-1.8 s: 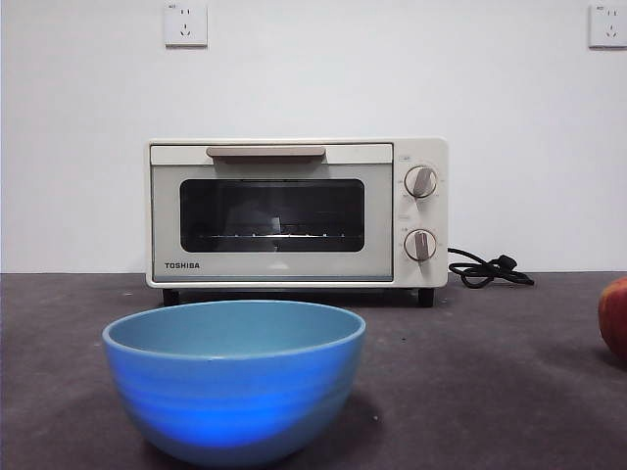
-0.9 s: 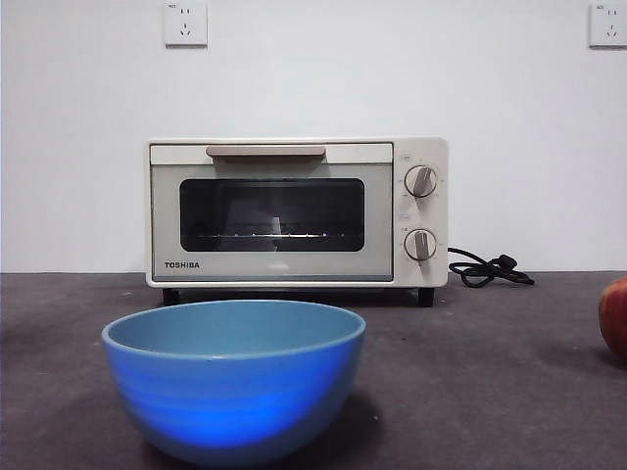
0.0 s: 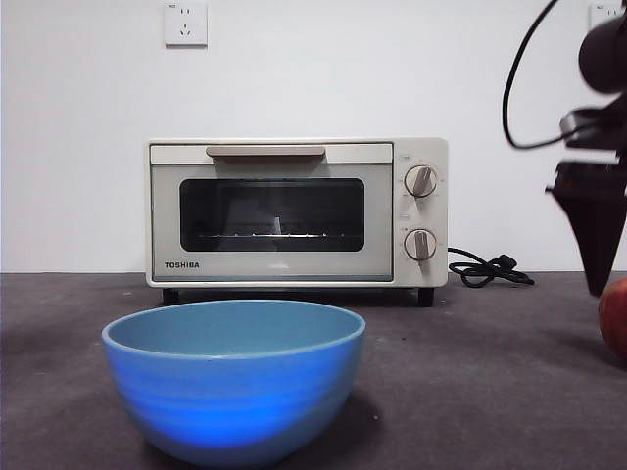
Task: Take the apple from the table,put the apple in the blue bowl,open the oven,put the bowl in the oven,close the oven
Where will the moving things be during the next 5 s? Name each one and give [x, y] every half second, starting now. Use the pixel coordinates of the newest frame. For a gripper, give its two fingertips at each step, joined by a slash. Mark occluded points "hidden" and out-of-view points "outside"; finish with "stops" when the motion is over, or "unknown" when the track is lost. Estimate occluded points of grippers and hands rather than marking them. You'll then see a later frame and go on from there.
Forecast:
red apple: [625, 320] [603, 276] [533, 215] [312, 148] [234, 260] [236, 302] [233, 355] stops
left gripper: outside outside outside outside outside outside outside [146, 90]/[152, 86] [213, 111]/[218, 107] [237, 141]/[242, 137] [250, 149]/[255, 145]
right gripper: [596, 297]/[625, 304] [561, 278]/[625, 286] [477, 232]/[573, 254] [234, 154]/[351, 209] [144, 288]/[298, 306] [144, 319]/[297, 330] [181, 238]/[331, 253] [480, 32]/[515, 22] [611, 102]/[616, 102] outside outside

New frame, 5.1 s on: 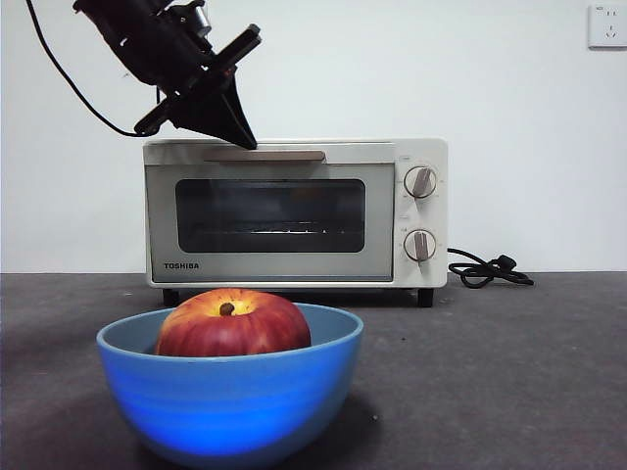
red apple: [233, 355] [233, 355] [233, 355] [233, 355] [233, 355] [233, 355] [233, 355] [233, 355] [239, 353] [212, 231] [290, 163]
blue bowl: [229, 384] [229, 384] [229, 384] [229, 384] [229, 384] [229, 384] [229, 384] [229, 384] [240, 383] [210, 251] [288, 174]
oven door with glass window: [270, 212] [266, 215] [259, 238] [256, 276] [255, 290] stops
left gripper: [252, 150]/[257, 146] [250, 163]/[256, 159] [220, 220]/[228, 215] [205, 264]/[214, 259] [166, 188]/[175, 182] outside outside outside outside outside outside
right gripper: outside outside outside outside [542, 90]/[549, 99] [395, 161]/[444, 188] [312, 255]/[392, 278] [309, 298]/[417, 313] [323, 340]/[360, 342] [294, 231]/[305, 234] [346, 172]/[349, 178]

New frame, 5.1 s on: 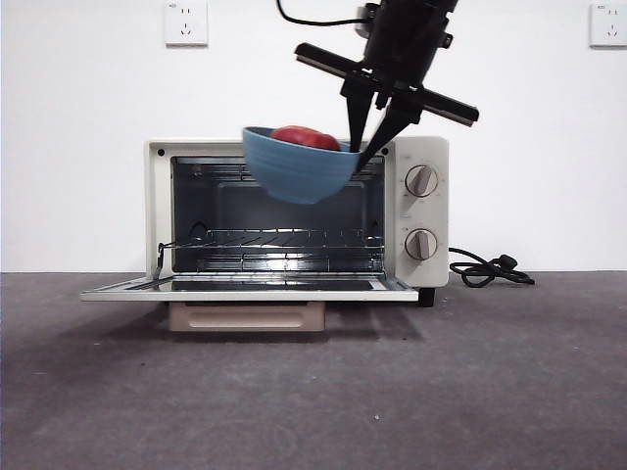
red apple: [302, 157] [313, 186] [311, 205] [316, 205] [311, 204] stops
blue bowl: [300, 166] [308, 197] [308, 213] stops
left gripper: outside outside outside outside outside outside outside outside [32, 95]/[45, 89] [40, 191]/[50, 185] [57, 272]/[67, 266]
right gripper: [354, 166]/[357, 172] [358, 194]/[362, 199] [353, 210]/[357, 214] [358, 210]/[362, 214] [345, 206]/[380, 216] [344, 207]/[387, 216] [341, 172]/[385, 177] [351, 89]/[397, 92] outside outside outside

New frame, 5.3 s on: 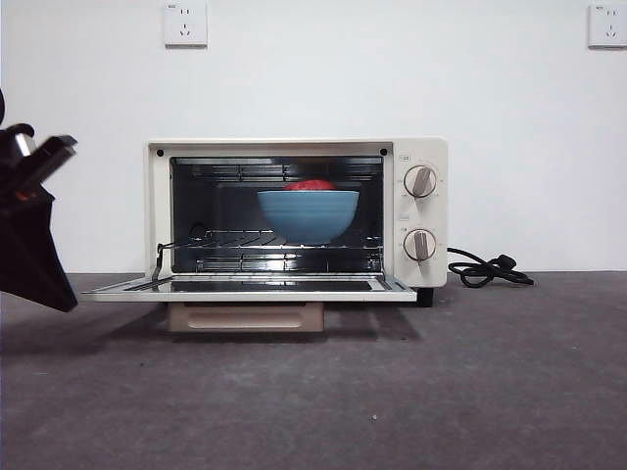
oven door with glass window: [255, 290] [255, 290] [255, 290] [255, 286] [259, 258] [268, 219] [271, 212] stops
left gripper: [67, 311]/[76, 305] [77, 328]/[86, 322] [70, 324]/[78, 318] [84, 311]/[90, 306] [111, 270]/[117, 264] [150, 173]/[153, 169] [131, 77]/[136, 72] outside outside outside outside

